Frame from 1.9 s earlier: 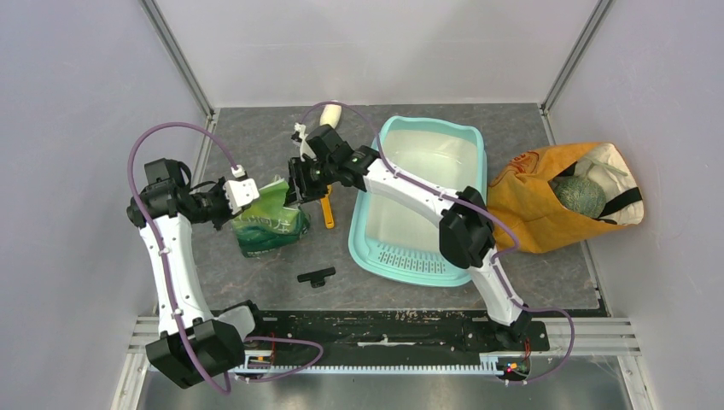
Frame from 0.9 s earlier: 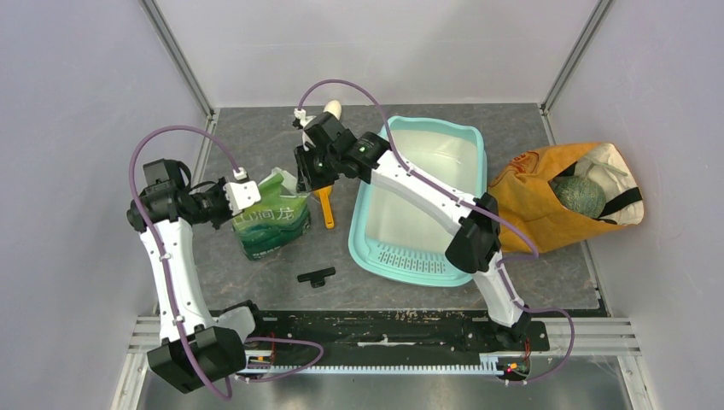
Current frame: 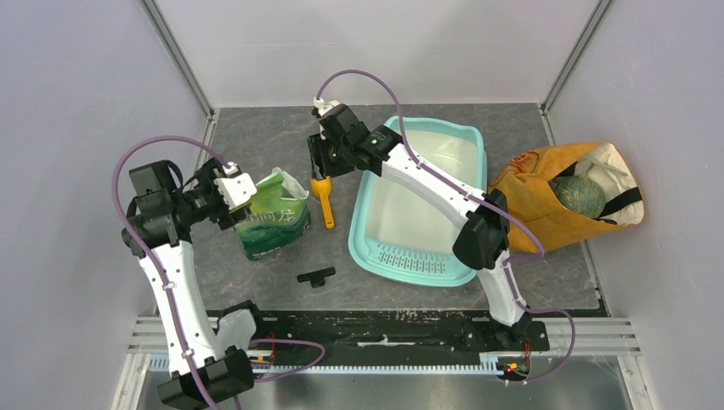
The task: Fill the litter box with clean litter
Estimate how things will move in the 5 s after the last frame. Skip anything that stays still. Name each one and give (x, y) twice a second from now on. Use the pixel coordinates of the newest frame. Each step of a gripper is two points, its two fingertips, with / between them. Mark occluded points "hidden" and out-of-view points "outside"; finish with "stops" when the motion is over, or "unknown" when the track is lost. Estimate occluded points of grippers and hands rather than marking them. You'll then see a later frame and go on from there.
orange plastic scoop: (324, 198) (324, 198) (324, 198) (324, 196) (316, 176) (355, 87) (381, 181) (383, 202) (388, 207) (383, 196) (376, 187)
robot's left gripper: (233, 172)/(250, 202) (223, 149)/(249, 177) (223, 145)/(250, 174) (222, 145)/(250, 173) (225, 143)/(253, 170) (249, 117)/(271, 151) (336, 139)/(338, 175) (366, 175)/(363, 195) (366, 186)/(366, 187) (360, 180)/(360, 181) (360, 183)/(360, 184)
robot's right gripper: (314, 174)/(329, 170) (322, 194)/(337, 188) (323, 205)/(338, 199) (326, 206)/(336, 202) (322, 188)/(328, 186) (359, 110)/(364, 108) (396, 200)/(397, 198) (398, 219)/(398, 217) (396, 222)/(398, 217) (427, 175)/(440, 163) (422, 183)/(429, 174)

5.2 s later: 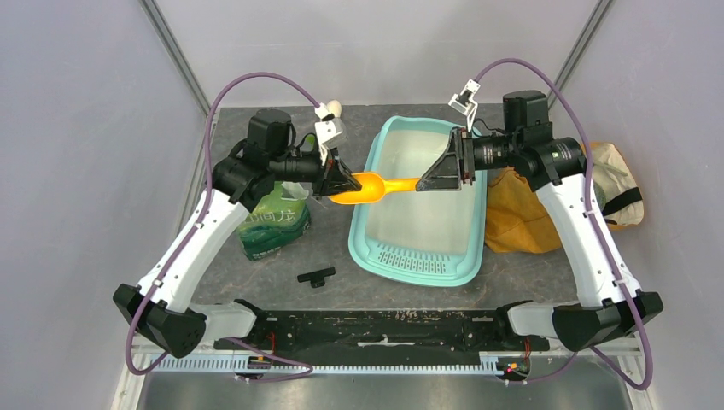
robot's left gripper: (361, 184)/(361, 185) (362, 184)/(363, 184) (363, 183)/(363, 184) (363, 183)/(363, 184) (362, 180)/(364, 187) (258, 142)/(279, 163) (214, 173)/(235, 196) (222, 198)/(238, 224) (234, 192)/(248, 214) (256, 201)/(261, 210) (258, 207)/(258, 207)
robot's right gripper: (417, 185)/(421, 179) (415, 182)/(416, 180) (413, 181)/(415, 180) (411, 181)/(413, 180) (412, 181)/(413, 181) (411, 179)/(413, 179) (411, 179)/(413, 179) (411, 180)/(413, 180) (410, 179)/(412, 179) (409, 177)/(412, 178) (407, 173)/(410, 173)

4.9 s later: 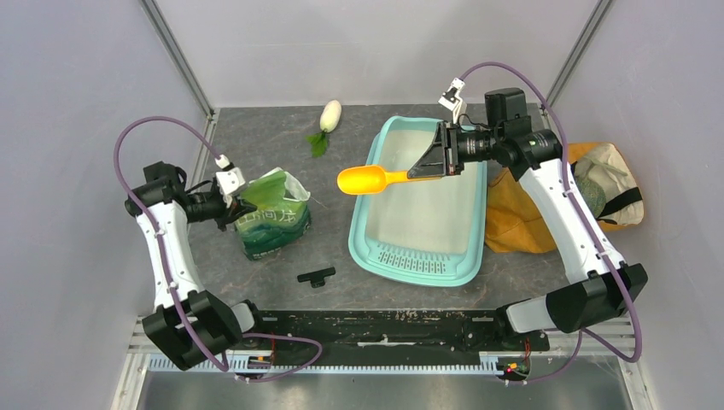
green litter bag: (271, 214) (284, 214) (296, 213) (309, 212) (311, 213) (313, 213) (317, 212) (315, 211) (318, 207) stops
orange plastic scoop: (384, 178) (375, 176) (368, 179) (360, 182) (351, 188) (341, 196) (334, 202) (329, 202) (338, 199) (351, 191) (365, 189)
robot's left gripper: (256, 207)/(256, 207) (272, 208)/(272, 208) (285, 206)/(285, 206) (297, 205)/(297, 205) (300, 203)/(300, 203) (304, 202)/(304, 202) (306, 200)/(306, 200) (307, 200)/(307, 200) (311, 192)/(311, 192) (314, 188)/(314, 188) (315, 186)/(315, 186)
robot's right gripper: (408, 174)/(411, 174) (393, 169)/(397, 168) (390, 167)/(394, 165) (376, 177)/(380, 176) (358, 184)/(364, 184) (347, 197)/(353, 197) (335, 199)/(340, 200) (323, 200)/(327, 202) (344, 190)/(347, 193) (363, 186)/(365, 189) (379, 184)/(380, 188)

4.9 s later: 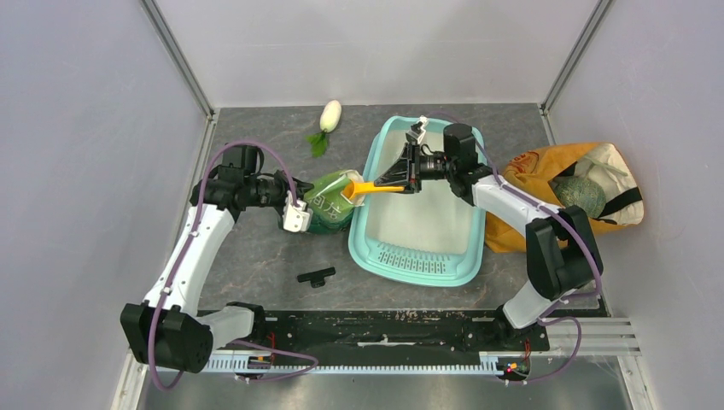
orange plastic scoop: (363, 189) (371, 187) (368, 181) (355, 193) (351, 198) (351, 198) (347, 195) (340, 197) (333, 200) (332, 200) (349, 190)
robot's left gripper: (314, 187)/(314, 187) (315, 184)/(315, 184) (315, 184)/(315, 184) (318, 184)/(318, 184) (318, 185)/(318, 185) (318, 184)/(318, 184) (318, 184)/(318, 184) (318, 185)/(318, 185) (317, 187)/(317, 187) (319, 183)/(319, 183) (324, 175)/(324, 175)
robot's right gripper: (375, 184)/(377, 188) (384, 183)/(385, 188) (378, 175)/(382, 177) (361, 190)/(366, 192) (360, 192)/(365, 194) (361, 194)/(365, 195) (358, 190)/(363, 191) (356, 188)/(362, 188) (340, 197)/(345, 197) (338, 196)/(342, 198) (359, 184)/(362, 187)

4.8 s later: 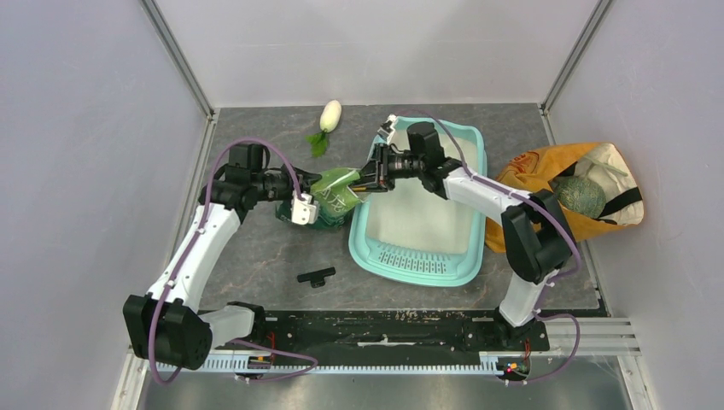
orange plastic scoop: (343, 191) (359, 187) (375, 182) (384, 183) (393, 184) (404, 185) (417, 188) (432, 191) (446, 194) (433, 186) (406, 178)
beige litter granules: hidden hidden hidden (360, 181) (364, 180) (373, 178) (384, 183) (394, 192) (404, 201) stops
robot's right gripper: (348, 186)/(351, 189) (375, 182)/(377, 185) (393, 184)/(394, 187) (404, 188)/(405, 192) (413, 190)/(413, 194) (428, 192)/(428, 195) (452, 193)/(452, 197) (467, 190)/(471, 193) (460, 201)/(466, 200) (447, 184)/(452, 182) (430, 173)/(435, 173)

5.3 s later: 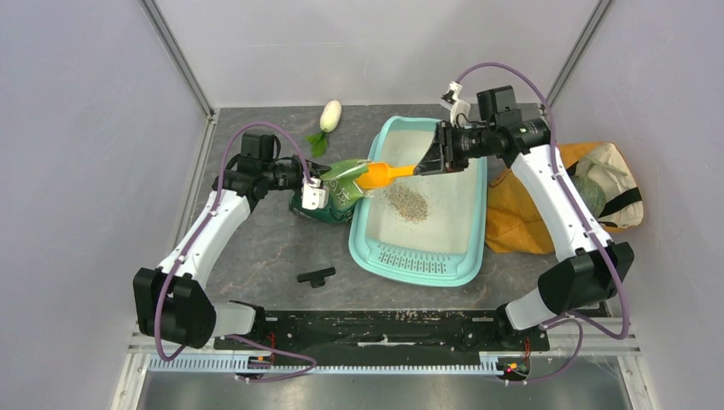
orange plastic scoop: (391, 173) (370, 181) (349, 188) (343, 189) (339, 190) (350, 184) (372, 179) (383, 179) (398, 179) (425, 188) (441, 183)
robot's right gripper: (416, 171)/(420, 172) (384, 171)/(390, 171) (361, 178)/(368, 179) (351, 189)/(356, 190) (346, 188)/(349, 190) (355, 179)/(358, 182) (382, 180)/(383, 183) (403, 181)/(404, 184) (422, 187)/(423, 190) (451, 197)/(452, 201) (465, 190)/(469, 193)

